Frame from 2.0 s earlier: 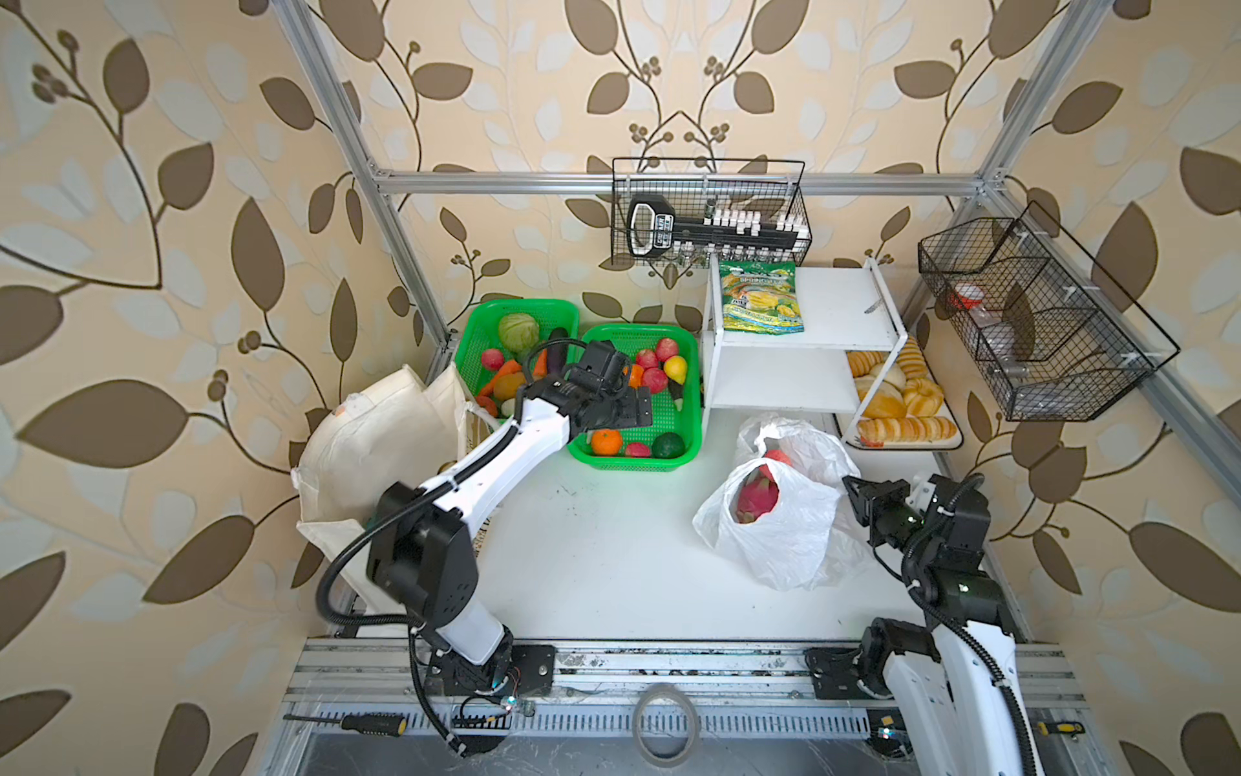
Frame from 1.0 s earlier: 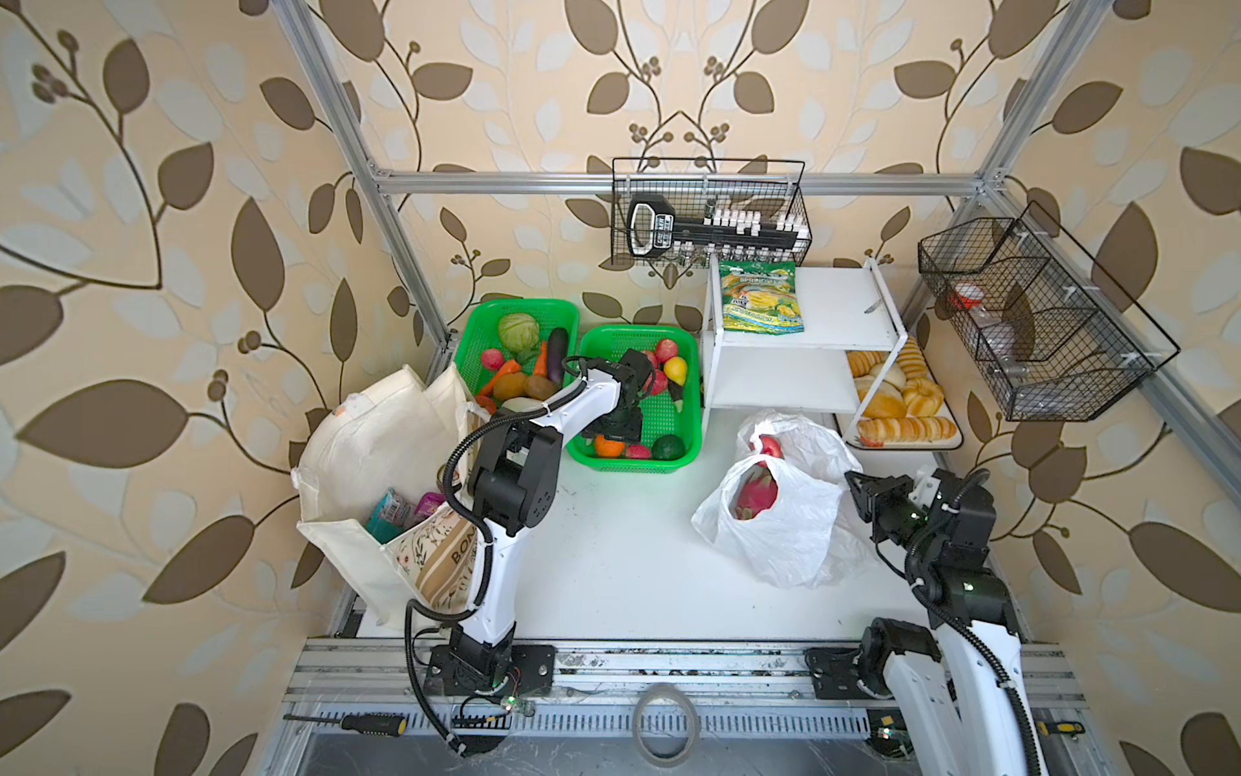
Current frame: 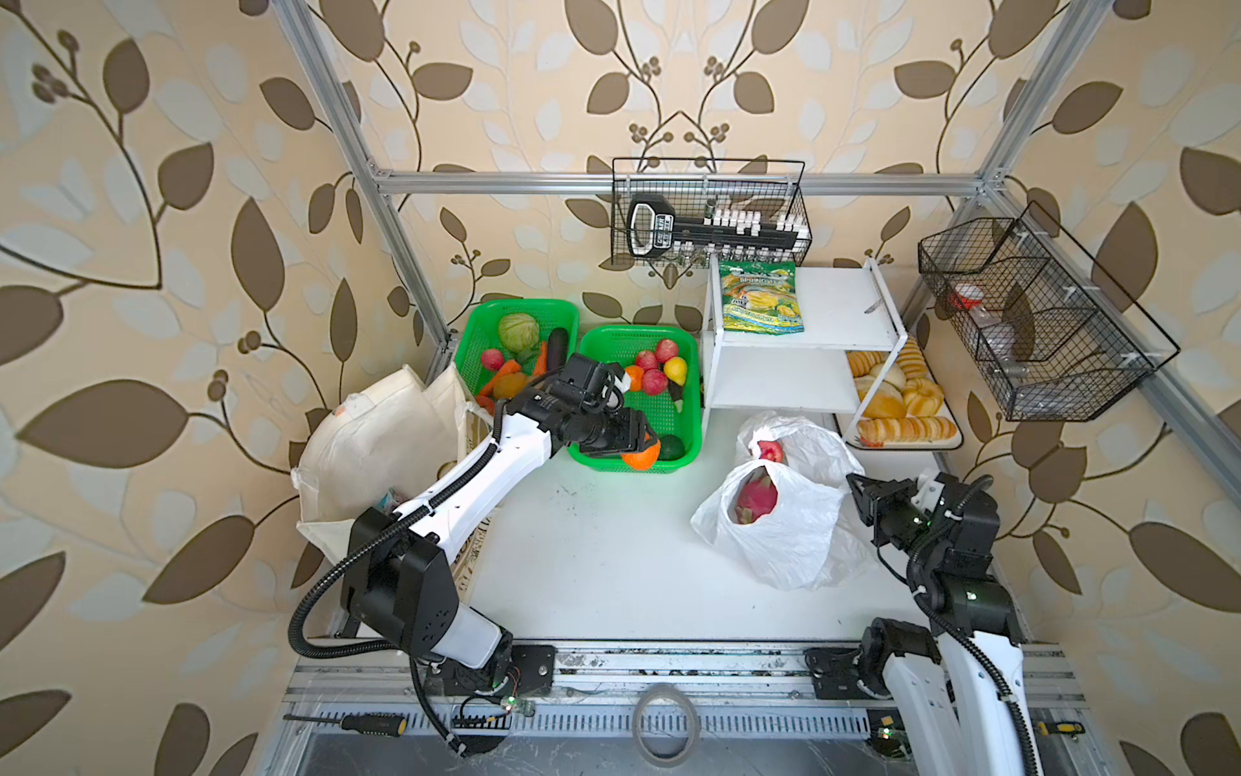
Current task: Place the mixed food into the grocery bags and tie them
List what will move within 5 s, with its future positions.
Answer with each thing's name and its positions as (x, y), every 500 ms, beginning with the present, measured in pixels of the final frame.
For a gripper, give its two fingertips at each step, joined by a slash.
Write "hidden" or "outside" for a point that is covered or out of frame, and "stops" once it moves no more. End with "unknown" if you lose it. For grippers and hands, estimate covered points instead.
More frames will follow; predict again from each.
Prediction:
orange: (640, 452) (716, 512) (762, 473) hidden (795, 502) hidden hidden hidden hidden (797, 532) hidden
robot's left gripper: (628, 442)/(655, 439) (705, 498)/(730, 499) (755, 476)/(780, 480) (774, 469)/(810, 477) (760, 472)/(801, 490) (720, 445)/(765, 472) (752, 443)/(781, 468) (761, 458)/(762, 459) (752, 446)/(753, 446) (741, 421)/(742, 421) (740, 415)/(742, 415)
robot's right gripper: (849, 476)/(849, 478) (849, 476)/(849, 477) (850, 476)/(850, 477) (855, 477)/(855, 478) (857, 483)/(857, 484) (857, 484)/(857, 485) (854, 483)/(855, 484) (861, 463)/(864, 475) (870, 442)/(884, 459) (784, 542)/(801, 546) (720, 537)/(748, 535)

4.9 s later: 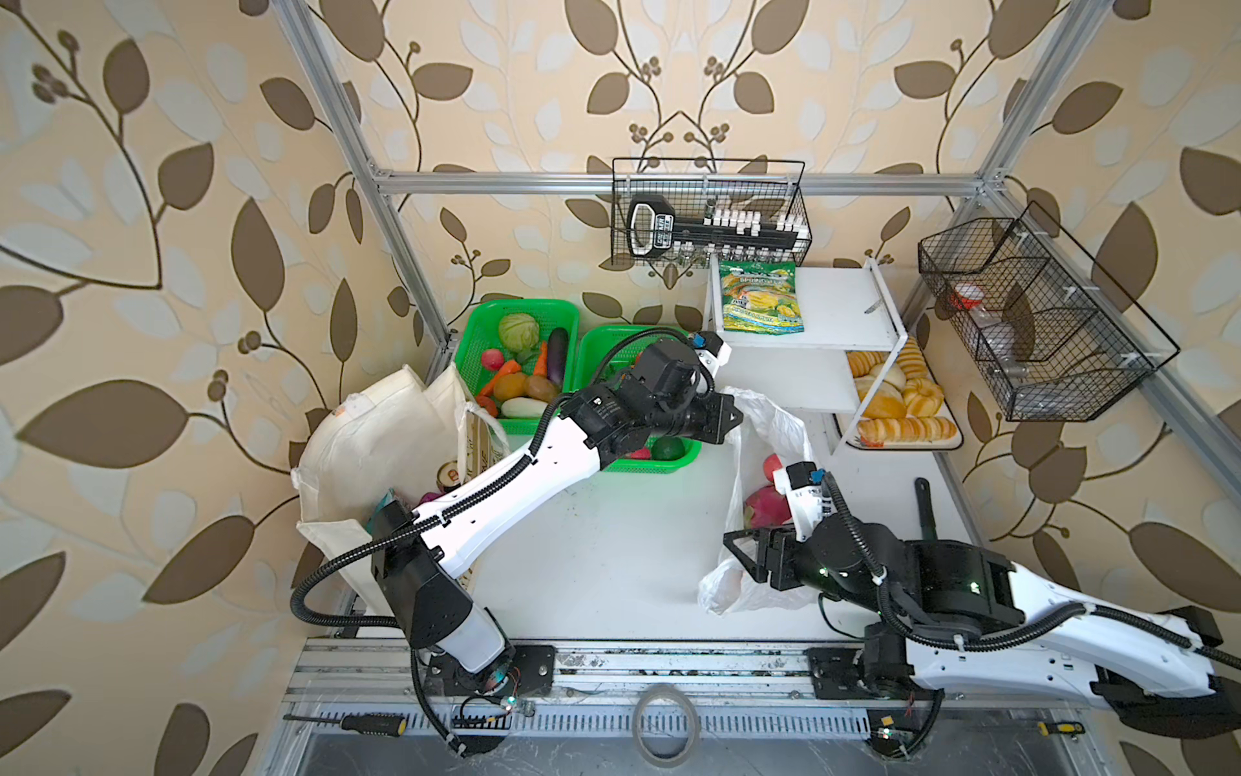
orange: hidden hidden hidden hidden (714, 580) (720, 568) (709, 570) (692, 573) (680, 570) (711, 564) hidden
white plastic bag: (774, 506) (772, 509) (772, 510) (763, 503) (743, 519) (719, 497) (699, 506) (684, 514) (680, 507) (697, 497) (685, 487)
pink dragon fruit: (768, 512) (768, 510) (767, 510) (764, 510) (722, 530) (705, 529) (695, 531) (685, 531) (681, 527) (702, 527) hidden
red apple: (778, 469) (779, 469) (779, 469) (778, 469) (713, 483) (671, 499) hidden hidden hidden hidden hidden
robot's left gripper: (741, 418)/(742, 418) (736, 413)/(737, 413) (736, 414)/(737, 414) (732, 415)/(733, 416) (675, 427)/(676, 428) (620, 430)/(621, 431) (641, 419)/(642, 419) (663, 374)/(664, 374) (670, 375)/(671, 374) (642, 377)/(643, 377) (607, 417)/(608, 417)
robot's right gripper: (726, 539)/(753, 536) (747, 514)/(779, 514) (763, 518)/(802, 531) (775, 524)/(777, 525) (793, 497)/(794, 497) (770, 437)/(771, 438) (806, 423)/(828, 428) (758, 533)/(778, 523) (684, 542)/(716, 532) (749, 484)/(750, 483) (741, 434)/(742, 434)

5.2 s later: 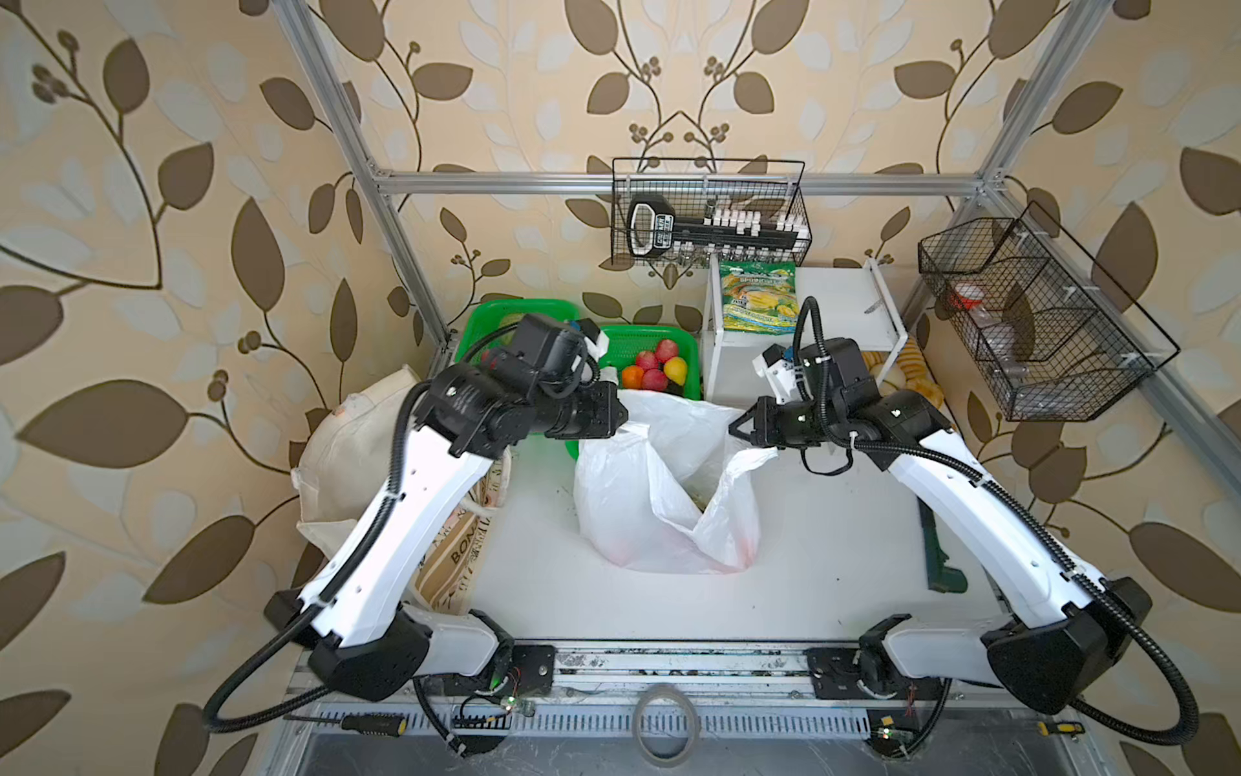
robot's left gripper: (618, 416)/(625, 415) (571, 379)/(626, 388) (700, 422)/(739, 458) (736, 427)/(760, 459) (754, 441)/(755, 442) (742, 425)/(744, 426) (749, 421)/(751, 422) (755, 422)/(756, 422) (757, 421)/(758, 422) (756, 419)/(757, 419) (745, 414)/(768, 424)
robot's right gripper: (731, 429)/(732, 429) (733, 411)/(734, 412) (734, 410)/(735, 411) (733, 410)/(734, 410) (731, 407)/(746, 410) (791, 418)/(821, 406) (754, 468)/(781, 419) (715, 466)/(744, 419) (706, 474)/(728, 431) (716, 465)/(724, 451) (725, 457)/(726, 456)

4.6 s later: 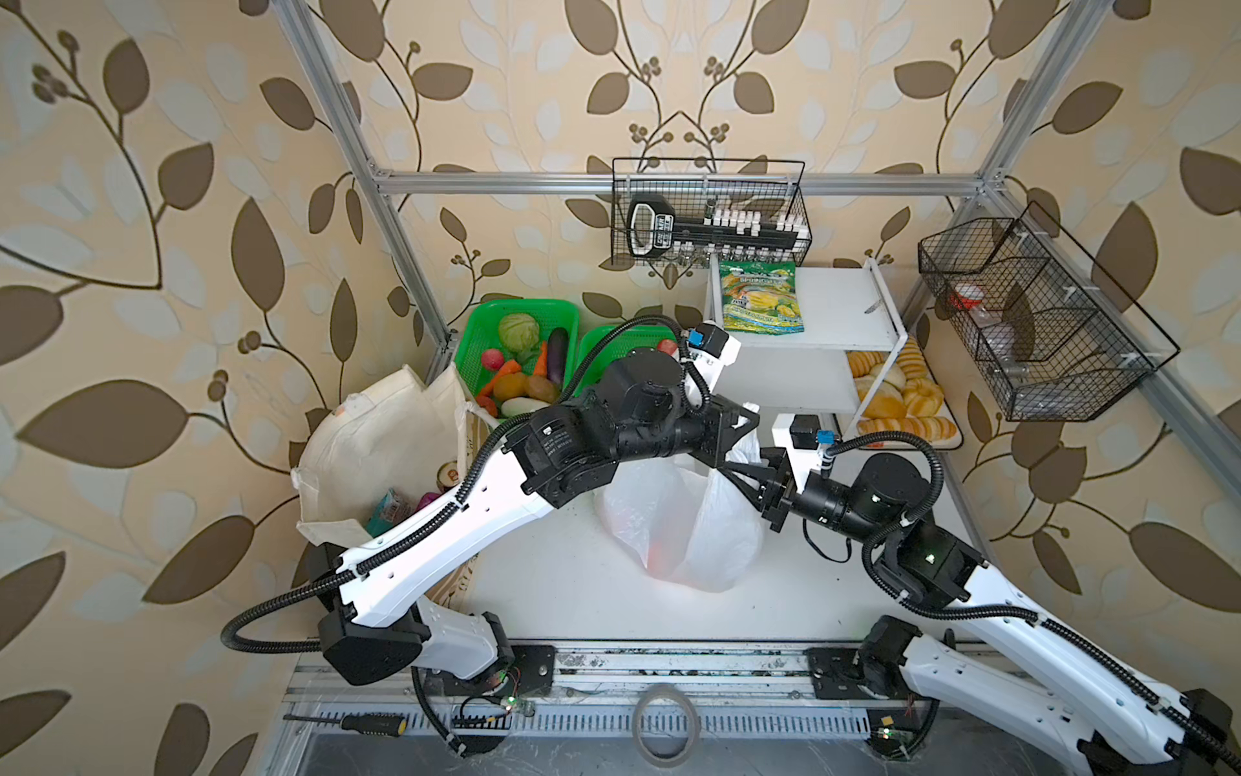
white plastic bag: (681, 491) (681, 491) (685, 485) (686, 485) (688, 483) (699, 483) (707, 485) (705, 495) (701, 506) stops
robot's left gripper: (756, 419)/(757, 419) (734, 410)/(772, 426) (667, 363)/(701, 364) (695, 374)/(729, 374) (720, 362)/(727, 363) (681, 383)/(682, 383) (630, 425)/(631, 426) (710, 455)/(711, 457) (742, 500)/(743, 501) (744, 501)/(745, 503) (717, 458)/(736, 489)
robot's right gripper: (718, 464)/(724, 453) (728, 455)/(728, 454) (738, 454)/(738, 453) (746, 452)/(746, 451) (751, 452)/(751, 451) (769, 441)/(769, 440) (761, 431)/(761, 431) (735, 430)/(736, 429) (716, 421)/(719, 419) (714, 446)/(715, 444) (737, 445)/(737, 444)

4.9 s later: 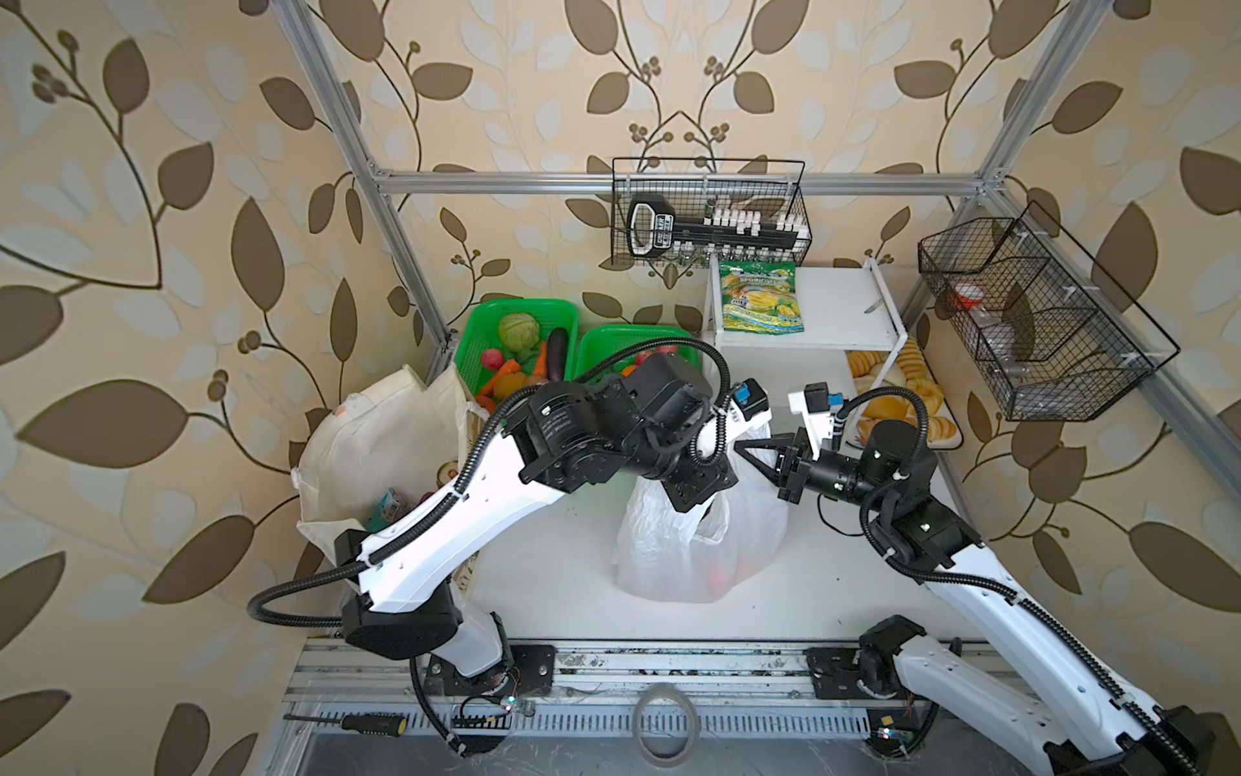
robot's left gripper: (722, 464)/(734, 484) (692, 431)/(728, 494) (678, 447)/(706, 513) (689, 453)/(715, 518) (694, 448)/(724, 514) (699, 464)/(727, 531) (692, 450)/(724, 511) (702, 475)/(705, 479) (715, 499)/(716, 501) (711, 500)/(711, 501) (706, 487)/(706, 488)
robot's right gripper: (736, 445)/(736, 444) (737, 442)/(737, 442) (735, 443)/(736, 443) (735, 444)/(735, 444) (734, 444)/(734, 444) (733, 444)/(733, 444) (727, 449)/(727, 449) (723, 453)/(723, 453) (725, 444)/(725, 444) (698, 446)/(698, 445) (706, 474)/(706, 473)

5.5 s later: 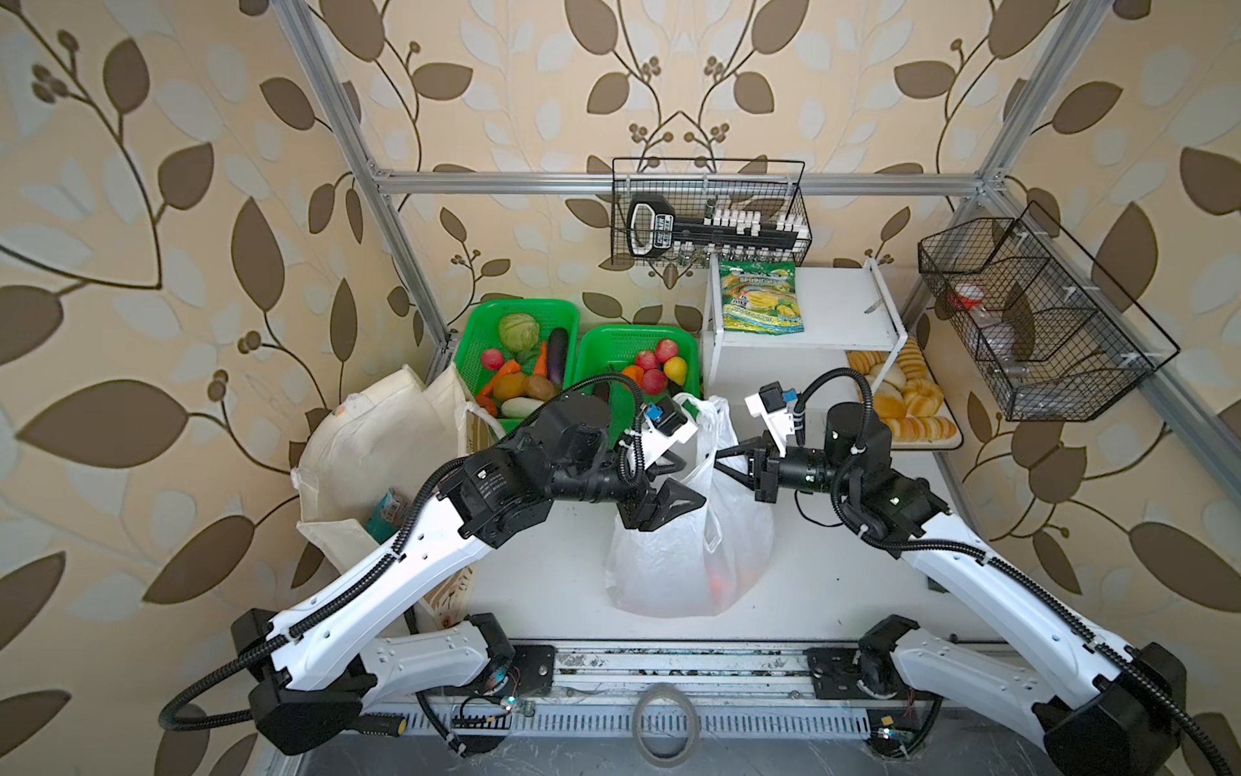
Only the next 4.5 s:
robot's left gripper: (686, 467)/(703, 501) (638, 434)/(680, 480) (671, 450)/(706, 496) (690, 465)/(720, 513) (719, 494)/(719, 495) (686, 434)/(687, 435) (699, 428)/(700, 428) (690, 443)/(715, 459) (689, 456)/(707, 474) (686, 446)/(687, 447)
robot's right gripper: (707, 458)/(708, 457) (709, 449)/(709, 449) (711, 448)/(712, 448) (719, 440)/(719, 440) (724, 434)/(725, 434) (740, 446)/(741, 446) (728, 457)/(729, 457) (724, 444)/(724, 444) (727, 444)/(728, 443) (745, 461)/(746, 461)

